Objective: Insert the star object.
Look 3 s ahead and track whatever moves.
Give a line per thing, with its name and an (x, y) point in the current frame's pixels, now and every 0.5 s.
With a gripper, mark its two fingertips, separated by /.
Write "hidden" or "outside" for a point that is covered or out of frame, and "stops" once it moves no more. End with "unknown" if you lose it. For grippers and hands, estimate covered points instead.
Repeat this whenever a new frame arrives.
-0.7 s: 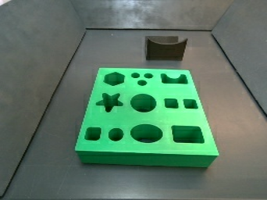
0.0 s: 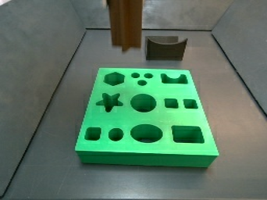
brown star peg: (126, 17) (113, 48) (105, 73) (106, 80) (105, 84) (102, 88) (100, 91)
green board with shaped holes: (146, 119) (146, 119) (146, 119) (147, 119) (144, 118) (139, 116) (135, 115)
robot gripper: (106, 7)/(143, 6) (94, 43)/(130, 41) (86, 71)/(120, 67) (88, 79)/(122, 75) (88, 83)/(120, 80) (86, 88)/(117, 85) (84, 94)/(114, 90)

